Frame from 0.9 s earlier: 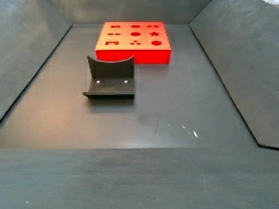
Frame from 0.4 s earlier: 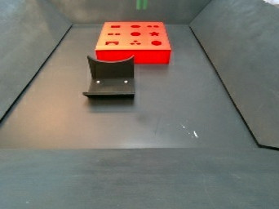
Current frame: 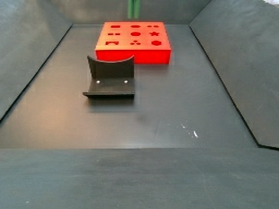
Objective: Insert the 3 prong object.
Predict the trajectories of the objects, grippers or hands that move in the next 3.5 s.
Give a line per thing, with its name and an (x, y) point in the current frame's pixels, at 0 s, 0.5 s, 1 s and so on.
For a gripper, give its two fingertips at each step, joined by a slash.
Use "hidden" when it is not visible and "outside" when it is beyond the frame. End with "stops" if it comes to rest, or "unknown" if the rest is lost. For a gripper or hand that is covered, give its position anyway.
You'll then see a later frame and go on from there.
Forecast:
green three-prong peg: (134, 8) (133, 13) (133, 17) (134, 19) stops
robot gripper: outside outside outside (128, 0)/(142, 1) (126, 1)/(141, 2) (128, 0)/(142, 1) (127, 4)/(142, 6) (126, 6)/(143, 8)

